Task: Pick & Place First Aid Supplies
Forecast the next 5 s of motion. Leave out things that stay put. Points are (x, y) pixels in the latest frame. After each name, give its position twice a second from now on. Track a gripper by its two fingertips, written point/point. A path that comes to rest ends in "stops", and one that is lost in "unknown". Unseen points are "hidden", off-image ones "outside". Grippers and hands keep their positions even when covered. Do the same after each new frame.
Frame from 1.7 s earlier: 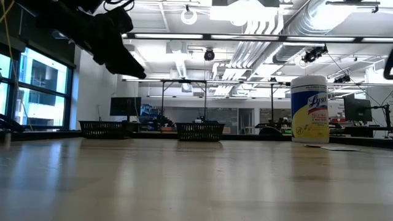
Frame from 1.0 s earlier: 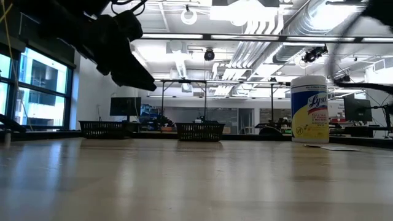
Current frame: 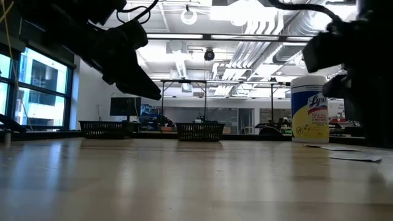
white packet with brown bandage print: (356, 158) (360, 158) (364, 158) (347, 141) (308, 104) (255, 67) (225, 56) (206, 53) (165, 71) hidden hidden
robot's left gripper: (161, 98)/(160, 93) (160, 98)/(161, 94) (173, 107)/(174, 103) (189, 95)/(185, 89) (228, 69)/(226, 61) (240, 57)/(232, 50) (235, 58)/(232, 57) (216, 59)/(215, 58) (145, 91)/(145, 91) (108, 118)/(108, 118) (107, 123)/(110, 127)
robot's right gripper: outside/(376, 147) (387, 159)/(368, 154) (388, 180)/(375, 175) (370, 163)/(369, 163) (312, 88)/(312, 88) (264, 63)/(264, 63) (229, 39)/(229, 39) (229, 1)/(228, 13) (258, 9)/(255, 27) (253, 30)/(251, 44) (269, 61)/(269, 73)

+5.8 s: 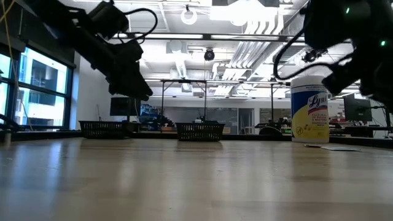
white packet with dark label: hidden hidden (389, 154) (349, 129) (282, 86) (263, 74) (248, 60) (243, 59) (239, 57) (235, 56) (231, 60)
robot's left gripper: (148, 100)/(152, 95) (147, 101)/(151, 98) (155, 96)/(158, 91) (178, 84)/(178, 75) (200, 76)/(200, 57) (212, 79)/(215, 60) (227, 79)/(233, 56) (242, 79)/(247, 67) (244, 76)/(244, 76) (237, 54)/(237, 54) (237, 59)/(237, 59)
robot's right gripper: outside outside outside (342, 119)/(342, 119) (283, 81)/(283, 81) (266, 70)/(266, 70) (254, 57)/(254, 57) (250, 58)/(250, 58) (255, 55)/(258, 57) (239, 42)/(237, 49) (242, 52)/(242, 54)

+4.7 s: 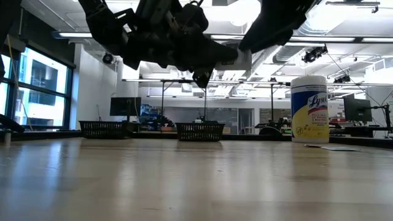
white packet with dark label: (234, 56) (229, 62) (210, 73) (160, 88) (144, 99) (139, 109) (136, 115) hidden hidden hidden hidden
robot's left gripper: (237, 55)/(237, 55) (235, 60)/(235, 60) (219, 70)/(219, 70) (160, 84)/(160, 84) (141, 103)/(141, 103) (143, 112)/(143, 112) (132, 108)/(132, 108) (116, 125)/(116, 125) (98, 116)/(107, 117) (116, 98)/(124, 98) (137, 104)/(143, 100)
robot's right gripper: (240, 50)/(240, 56) (245, 54)/(245, 55) (251, 54)/(251, 55) (256, 50)/(256, 51) (255, 40)/(255, 41) (255, 40)/(255, 41) (253, 42)/(253, 43) (256, 39)/(256, 40) (262, 57)/(263, 61) (283, 95)/(293, 98) (304, 122)/(309, 120)

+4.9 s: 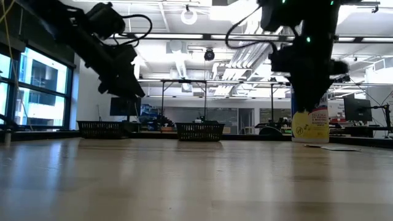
white packet with brown bandage print: (316, 146) (316, 146) (316, 146) (314, 146) (283, 127) (221, 86) (212, 69) (207, 69) (205, 74) (171, 100) (131, 110)
robot's left gripper: (138, 101)/(144, 96) (140, 99)/(145, 97) (140, 99)/(144, 98) (142, 98)/(146, 96) (154, 83)/(151, 77) (175, 68)/(168, 63) (213, 76)/(205, 69) (212, 69)/(212, 68) (211, 74)/(211, 74) (180, 105)/(180, 105) (126, 107)/(126, 107)
robot's right gripper: (301, 112)/(309, 110) (305, 138)/(311, 136) (305, 149)/(312, 148) (305, 147)/(309, 147) (288, 135)/(288, 135) (217, 66)/(217, 66) (214, 54)/(215, 54) (213, 56)/(213, 56) (211, 57)/(213, 60) (214, 47)/(215, 51) (221, 41)/(222, 45)

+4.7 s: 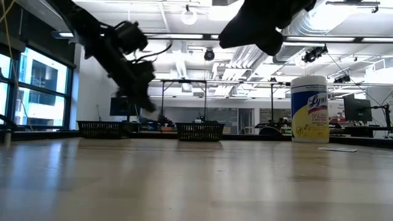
white packet with brown bandage print: (150, 112) (119, 109) hidden hidden hidden hidden hidden hidden hidden hidden hidden
white packet with dark label: (337, 149) (337, 149) (337, 149) (337, 149) (337, 149) (337, 149) (337, 149) (337, 149) (327, 151) (317, 152) (314, 152)
robot's left gripper: (155, 112)/(155, 112) (120, 110)/(120, 110) (116, 126)/(116, 126) (107, 122)/(113, 121) (102, 106)/(109, 106) (132, 78)/(136, 75) (133, 80)/(132, 71) (146, 74)/(142, 65) (147, 76)/(144, 68) (148, 74)/(145, 67) (149, 72)/(146, 65)
robot's right gripper: (218, 42)/(219, 46) (224, 45)/(224, 49) (226, 43)/(227, 48) (227, 44)/(228, 48) (242, 66)/(243, 69) (287, 100)/(289, 101) (344, 112)/(346, 112) (333, 135)/(343, 133) (314, 150)/(322, 150) (300, 122)/(305, 124) (317, 139)/(329, 139)

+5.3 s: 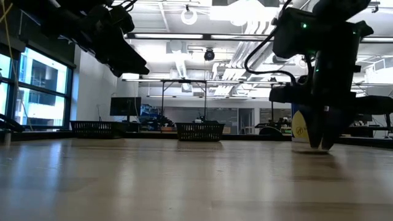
white packet with dark label: (313, 152) (315, 153) (314, 151) (311, 147) (288, 127) (250, 100) (236, 94) (231, 99) (230, 101) (231, 95) (230, 96)
robot's left gripper: (148, 72)/(146, 65) (148, 72)/(146, 65) (148, 72)/(146, 65) (149, 73)/(145, 66) (183, 74)/(178, 60) (226, 104)/(232, 79) (235, 96)/(237, 88) (230, 105)/(230, 105) (232, 99)/(232, 99) (234, 91)/(234, 91) (232, 95)/(232, 95)
robot's right gripper: (315, 150)/(324, 151) (316, 143)/(323, 143) (319, 154)/(329, 154) (319, 155)/(322, 155) (295, 131)/(295, 131) (240, 86)/(240, 86) (235, 83)/(235, 83) (232, 82)/(234, 84) (230, 82)/(232, 86) (225, 77)/(226, 79) (231, 82)/(231, 82)

